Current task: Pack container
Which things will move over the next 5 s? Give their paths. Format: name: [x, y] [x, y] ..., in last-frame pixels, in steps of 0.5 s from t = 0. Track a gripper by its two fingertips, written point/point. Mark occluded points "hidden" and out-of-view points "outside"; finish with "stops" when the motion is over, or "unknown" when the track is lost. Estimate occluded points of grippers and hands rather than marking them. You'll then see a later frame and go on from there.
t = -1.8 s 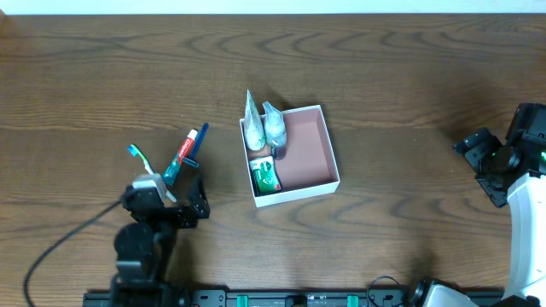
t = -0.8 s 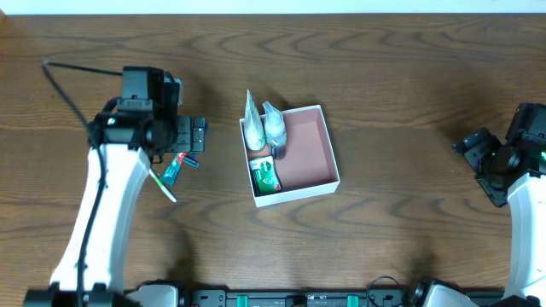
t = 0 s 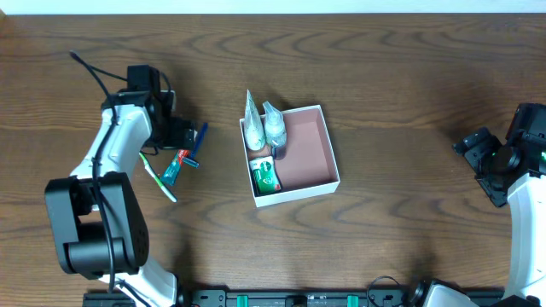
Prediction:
red and teal toothpaste tube: [180, 158] [180, 158] [180, 158] [180, 157] [177, 159] [171, 163] [180, 148] [195, 104] [287, 107] hidden hidden
robot's left gripper: [150, 137]/[190, 139] [158, 145]/[195, 147] [158, 138]/[195, 141] [150, 139]/[187, 140] [160, 150]/[181, 149] [168, 152]/[175, 151] [173, 152]/[180, 151] [192, 90]/[201, 90] [290, 99]/[299, 101] [319, 124]/[328, 126] [317, 133]/[325, 134]

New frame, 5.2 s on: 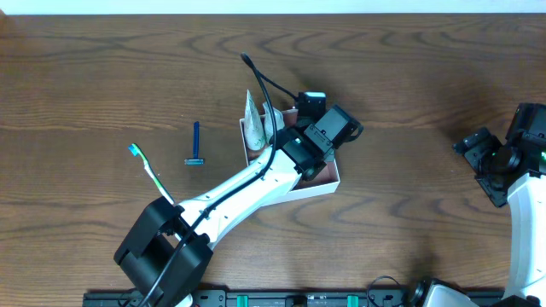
robot's left gripper: [311, 135]/[319, 135] [304, 141]/[312, 141] [301, 146]/[308, 145] [300, 146]/[308, 146] [300, 146]/[308, 146] [298, 146]/[311, 145] [297, 141]/[310, 141] [284, 109]/[305, 112] [155, 113]/[187, 103] [174, 135]/[205, 131] [185, 141]/[215, 140]

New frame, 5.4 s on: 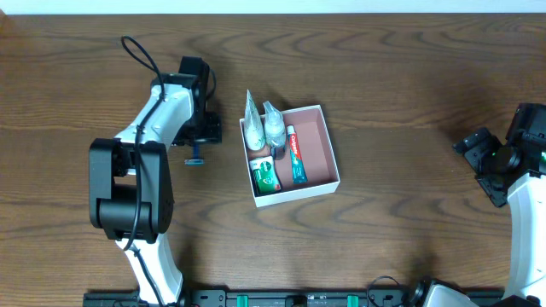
robot's left gripper: [187, 139]/[216, 138] [196, 142]/[217, 142] [209, 142]/[210, 142] [203, 142]/[204, 142] [215, 98]/[217, 98] [312, 111]/[314, 111] [324, 129]/[325, 129] [323, 138]/[324, 138] [324, 144]/[325, 144] [326, 141]/[327, 141] [325, 140]/[329, 139]

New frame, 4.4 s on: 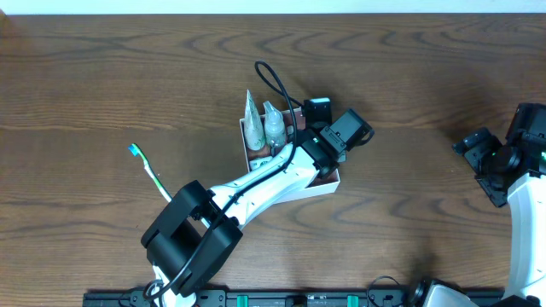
robot's left gripper: [326, 142]/[327, 142] [325, 140]/[329, 140] [325, 139]/[330, 139] [326, 138]/[332, 137] [283, 141]/[297, 143] [151, 160]/[169, 147] [148, 181]/[163, 168] [158, 195]/[174, 185] [161, 195]/[177, 186] [151, 192]/[166, 182] [154, 188]/[170, 179]

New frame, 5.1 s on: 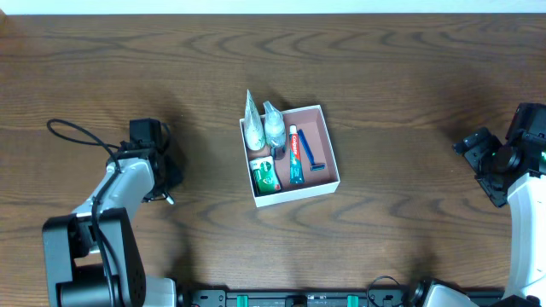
green and white toothbrush: [152, 173] [157, 176] [173, 128] [255, 111] [300, 124] [307, 131] [305, 136] [305, 137] [305, 138] [305, 138] hidden
robot's left gripper: [154, 185]/[170, 177] [163, 178]/[164, 178] [178, 139]/[179, 139] [266, 134]/[267, 134] [314, 143]/[315, 143] [314, 155]/[315, 155] [314, 157]/[315, 157] [316, 159]/[317, 159] [317, 160]/[318, 160] stops

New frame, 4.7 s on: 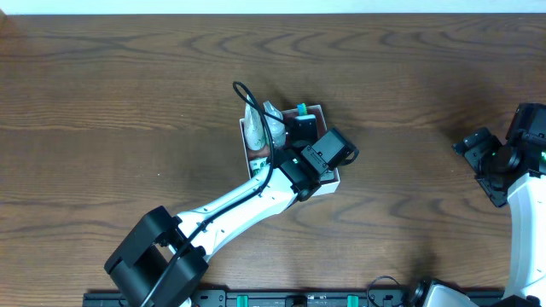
green and white toothbrush: [305, 138] hidden hidden [310, 153] stops
robot's left gripper: [316, 160]/[319, 160] [314, 160]/[322, 159] [301, 146]/[321, 149] [186, 187]/[239, 206] [155, 203]/[205, 209] [162, 161]/[204, 156] [158, 173]/[198, 170] [157, 176]/[198, 174] stops
robot's right gripper: [464, 148]/[491, 185] [464, 148]/[491, 185] [464, 148]/[491, 185] [464, 148]/[491, 185] [464, 147]/[491, 185] [464, 147]/[491, 185] [464, 147]/[491, 185] [464, 147]/[491, 185] [464, 148]/[491, 185] [444, 125]/[471, 156] [367, 148]/[406, 145]

